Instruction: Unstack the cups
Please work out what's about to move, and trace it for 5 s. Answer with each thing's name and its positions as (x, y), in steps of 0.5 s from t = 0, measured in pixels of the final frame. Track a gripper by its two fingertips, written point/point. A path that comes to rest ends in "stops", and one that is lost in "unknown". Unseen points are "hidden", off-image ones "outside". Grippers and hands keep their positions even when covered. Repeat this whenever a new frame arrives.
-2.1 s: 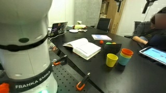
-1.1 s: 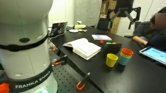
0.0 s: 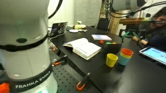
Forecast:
orange cup: (126, 55) (126, 55) (126, 55) (126, 55) (126, 55) (125, 53) (128, 47) (136, 46) (146, 50) (143, 61) (142, 64)
robot gripper: (122, 43)/(137, 44) (127, 49)/(145, 52) (126, 51)/(143, 55) (128, 53)/(137, 57) (130, 54)/(132, 56) (130, 52)/(132, 53) (133, 45)/(134, 46) (143, 43)/(144, 44) (154, 47)/(155, 49) (150, 58)/(152, 61) (148, 63)/(150, 65)

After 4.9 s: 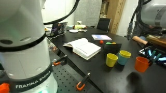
orange cup: (142, 64) (140, 65) (139, 66) (138, 67) stops
robot gripper: (148, 63)/(150, 66) (145, 60)/(151, 64) (141, 57)/(153, 63) (138, 54)/(154, 61) (132, 53)/(147, 60) (127, 53)/(141, 59) (122, 52)/(135, 58) (121, 53)/(134, 59) (122, 53)/(135, 58) (124, 53)/(137, 58) (125, 53)/(138, 58)

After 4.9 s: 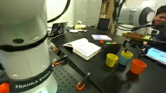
yellow cup: (126, 58) (126, 58) (126, 57) (125, 55) (124, 49) (124, 43) (129, 39) (130, 45) (132, 52) (133, 57) (132, 59)
blue cup: (125, 59) (125, 59) (125, 59) (124, 58) (120, 56) (117, 55) stops
robot gripper: (125, 52)/(139, 58) (127, 55)/(136, 59) (130, 55)/(133, 57) (129, 52)/(131, 54) (128, 46)/(129, 48) (128, 41)/(129, 42) (134, 37)/(135, 38) (136, 43)/(137, 45) (137, 50)/(139, 52) (138, 56)/(139, 57) (136, 57)/(140, 59)

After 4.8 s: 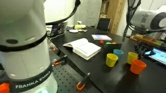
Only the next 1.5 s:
robot gripper: (137, 57)/(139, 59) (134, 55)/(142, 60) (135, 52)/(147, 58) (135, 46)/(151, 51)

